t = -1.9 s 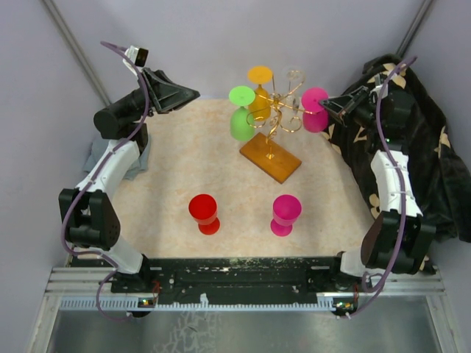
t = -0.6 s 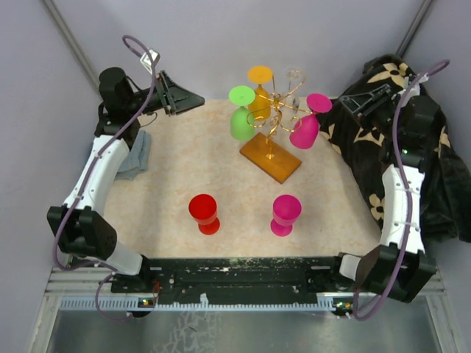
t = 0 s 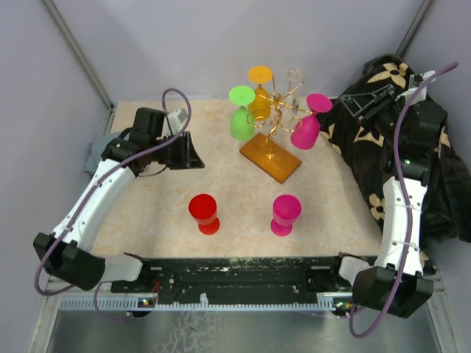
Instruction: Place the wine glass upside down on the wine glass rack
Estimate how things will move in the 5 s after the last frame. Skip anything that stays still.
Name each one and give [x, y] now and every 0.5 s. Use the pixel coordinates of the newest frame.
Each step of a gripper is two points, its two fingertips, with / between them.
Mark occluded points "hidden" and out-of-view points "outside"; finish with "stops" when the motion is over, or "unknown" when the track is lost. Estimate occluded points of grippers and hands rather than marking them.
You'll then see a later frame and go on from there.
red wine glass: [205, 213] [205, 213] [205, 213] [207, 211] [197, 160] [191, 92] [225, 69] [242, 70] [222, 87] [217, 89] [216, 82]
robot's left gripper: [199, 165]/[204, 165] [190, 191]/[195, 191] [192, 202]/[197, 203] [194, 205]/[194, 205] [179, 166]/[179, 166] [174, 97]/[174, 97] [194, 55]/[194, 55] [210, 65]/[210, 65] [207, 87]/[207, 87] [205, 85]/[205, 85] [205, 83]/[205, 83]
robot's right gripper: [343, 97]/[347, 101] [342, 97]/[345, 101] [342, 97]/[345, 101] [341, 98]/[345, 103] [342, 97]/[344, 101] [340, 96]/[343, 100] [338, 94]/[341, 97] [335, 90]/[336, 92] [310, 86]/[309, 87] [287, 86]/[281, 86] [276, 88]/[268, 87]

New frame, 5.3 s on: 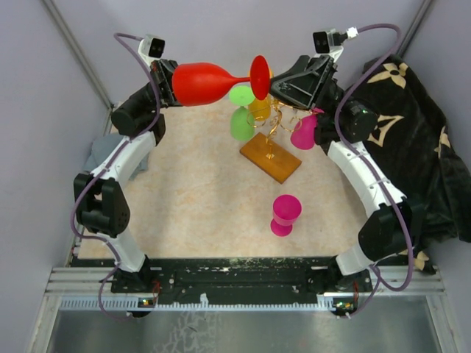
red wine glass: [216, 82] [216, 85] [229, 76] [254, 87] [283, 103] [312, 127] [313, 149] [313, 141] [306, 133] [305, 130] [303, 129]
robot's left gripper: [206, 84]/[206, 84] [206, 84]/[206, 84] [198, 82]/[188, 80] [184, 86]/[175, 84] [185, 89]/[177, 88] [185, 90]/[178, 88] [185, 90]/[178, 88] [187, 94]/[180, 92] stops
robot's right gripper: [270, 84]/[262, 83] [257, 86]/[257, 86] [259, 81]/[259, 81] [282, 93]/[282, 93] [295, 108]/[295, 108] [317, 127]/[317, 127] [315, 146]/[315, 146] [319, 133]/[319, 133] [314, 122]/[314, 122] [313, 118]/[313, 118] [311, 116]/[311, 116]

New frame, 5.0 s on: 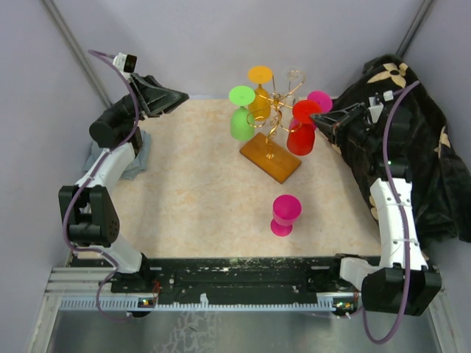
red wine glass: [303, 129] [295, 129] [288, 128] [286, 129] [286, 134] [293, 138] [293, 140] stops
robot's left gripper: [187, 94]/[180, 94] [187, 95]/[181, 94] [187, 95]/[181, 94] [187, 95]/[181, 94] [187, 97]/[182, 98] [187, 99]/[182, 99] [187, 100]/[182, 101] [187, 101]/[183, 101] [191, 103]/[187, 104] [208, 110]/[206, 110] [207, 110]/[206, 110]
robot's right gripper: [312, 116]/[312, 116] [302, 116]/[302, 116] [294, 113]/[294, 113] [294, 115]/[294, 115] [292, 124]/[292, 124] [302, 126]/[302, 126] [301, 130]/[301, 130] [302, 133]/[304, 139] [309, 152]/[314, 157] [303, 188]/[308, 190] [296, 200]/[303, 201]

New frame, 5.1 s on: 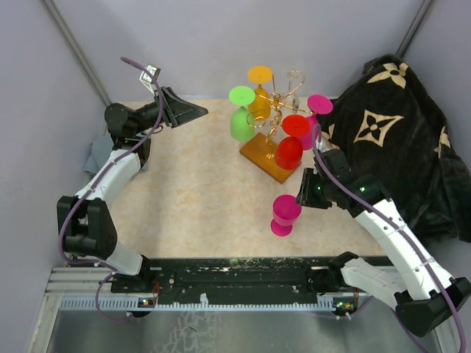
pink wine glass: [285, 214] [284, 211] [277, 202] [255, 173] [231, 133] [229, 88] [231, 82] [228, 82] [226, 79] [224, 81] [205, 76]
robot's left gripper: [207, 110]/[206, 110] [207, 110]/[206, 111] [208, 111]/[207, 111] [206, 112]/[205, 112] [199, 107]/[196, 108] [192, 102]/[186, 103] [181, 82]/[170, 82] [169, 81]/[158, 83] [174, 86]/[164, 88] [168, 84]/[167, 84] [159, 83]/[159, 83]
robot's right gripper: [297, 201]/[304, 202] [298, 205]/[302, 205] [300, 203]/[300, 203] [277, 176]/[277, 176] [258, 129]/[258, 129] [251, 81]/[251, 81] [249, 80]/[249, 80] [244, 79]/[244, 79] [240, 78]/[240, 78] [237, 79]/[237, 79] [235, 80]/[233, 80]

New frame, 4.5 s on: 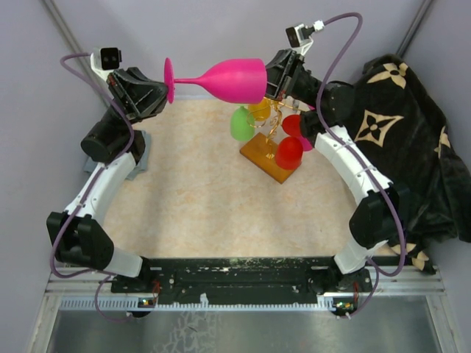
pink wine glass: [224, 81] [205, 76] [207, 84] [209, 93] [212, 110] [222, 133] [239, 151] [251, 148] [260, 138] [265, 130] [265, 125]
robot's left gripper: [168, 84]/[167, 84] [160, 83]/[160, 83] [158, 89]/[158, 89] [167, 98]/[167, 98] [189, 104]/[189, 104] [207, 133]/[207, 133] [229, 140]/[229, 140] [246, 129]/[246, 129] [255, 120]/[255, 120] [259, 115]/[259, 115] [259, 108]/[259, 108]
robot's right gripper: [237, 79]/[237, 79] [235, 80]/[233, 80] [258, 77]/[256, 76] [290, 80]/[290, 78] [298, 80]/[300, 79] [300, 80]/[303, 79] [302, 80]/[305, 79] [303, 82]/[306, 82] stops

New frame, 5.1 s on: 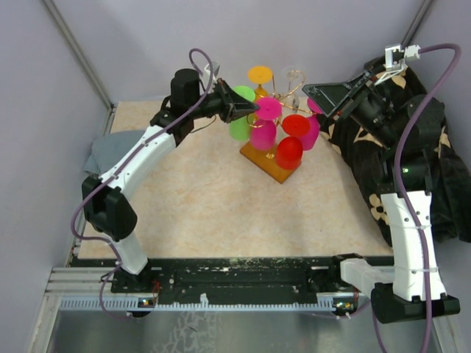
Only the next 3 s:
pink wine glass: [265, 124] [256, 122] [253, 125] [253, 132] [257, 137] stops
robot's left gripper: [258, 107]/[258, 107] [245, 106]/[245, 106] [243, 110]/[243, 110] [245, 119]/[245, 119] [251, 123]/[251, 123] [251, 130]/[253, 124] [241, 130]/[248, 122]

